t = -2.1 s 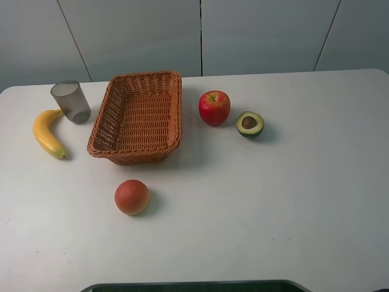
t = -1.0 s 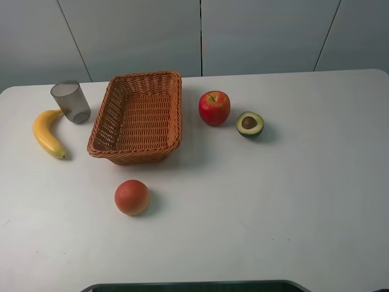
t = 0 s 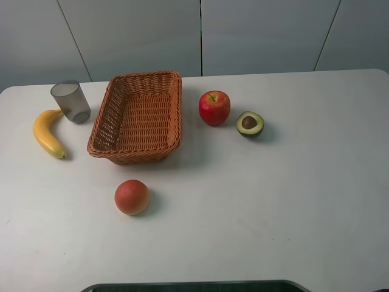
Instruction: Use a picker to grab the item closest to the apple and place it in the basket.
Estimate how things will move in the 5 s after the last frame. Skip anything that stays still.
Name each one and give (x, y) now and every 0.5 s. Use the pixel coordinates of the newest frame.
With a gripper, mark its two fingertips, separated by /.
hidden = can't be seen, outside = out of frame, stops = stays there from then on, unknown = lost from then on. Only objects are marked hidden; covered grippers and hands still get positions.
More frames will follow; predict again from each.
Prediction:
halved avocado: (250, 124) (250, 124) (250, 124) (250, 124) (250, 124) (251, 124) (253, 124) (255, 124) (260, 119) (265, 113) (236, 102)
black robot gripper: outside (298, 106)/(351, 96) (253, 113)/(296, 104) (236, 113)/(277, 108) (233, 124)/(274, 120) (236, 127)/(271, 123) (239, 130)/(268, 126) (241, 134)/(266, 129) (245, 129)/(271, 124) (249, 124)/(276, 118) (220, 114)/(248, 106)

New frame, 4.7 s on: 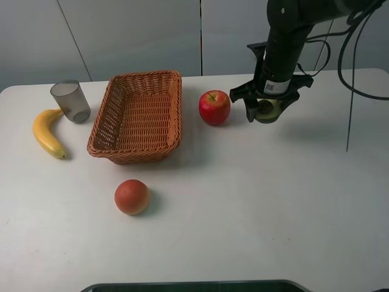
halved avocado: (267, 110) (212, 96) (156, 82) (139, 95) (139, 109) (141, 115) stops
black robot gripper: (250, 122)/(278, 115) (195, 108)/(223, 100) (140, 94)/(168, 85) (124, 104)/(151, 94) (124, 118)/(152, 107) (140, 117)/(173, 105) (174, 101)/(213, 88) (226, 89)/(273, 78) (329, 93)/(388, 89) outside outside

